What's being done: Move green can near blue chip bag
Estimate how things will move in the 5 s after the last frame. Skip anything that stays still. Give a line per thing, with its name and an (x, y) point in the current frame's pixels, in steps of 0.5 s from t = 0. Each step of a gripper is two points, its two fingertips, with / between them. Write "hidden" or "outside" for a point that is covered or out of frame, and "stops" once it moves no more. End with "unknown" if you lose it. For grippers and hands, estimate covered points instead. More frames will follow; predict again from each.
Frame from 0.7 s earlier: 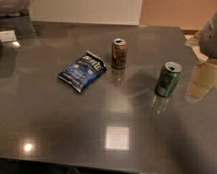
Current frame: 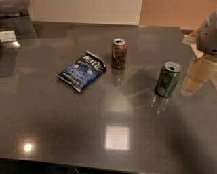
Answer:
green soda can: (168, 80) (168, 80) (168, 80) (168, 80) (168, 80) (168, 80) (166, 79) (159, 77) (146, 70) (131, 64) (118, 64)
robot gripper: (185, 93)/(184, 41) (181, 91)/(181, 44) (177, 91)/(178, 48) (174, 92)/(175, 50) (171, 90)/(173, 56) (169, 85)/(170, 63) (166, 83)/(168, 65) (160, 80)/(161, 62) (146, 72)/(149, 55) (130, 66)/(132, 48) (116, 66)/(120, 49)

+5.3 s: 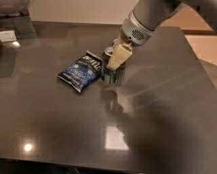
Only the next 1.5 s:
green soda can: (111, 65) (105, 68) (103, 69) (102, 68)
robot gripper: (108, 67)/(112, 50) (102, 70)/(106, 53) (100, 70)/(104, 54) (99, 70)/(103, 54)

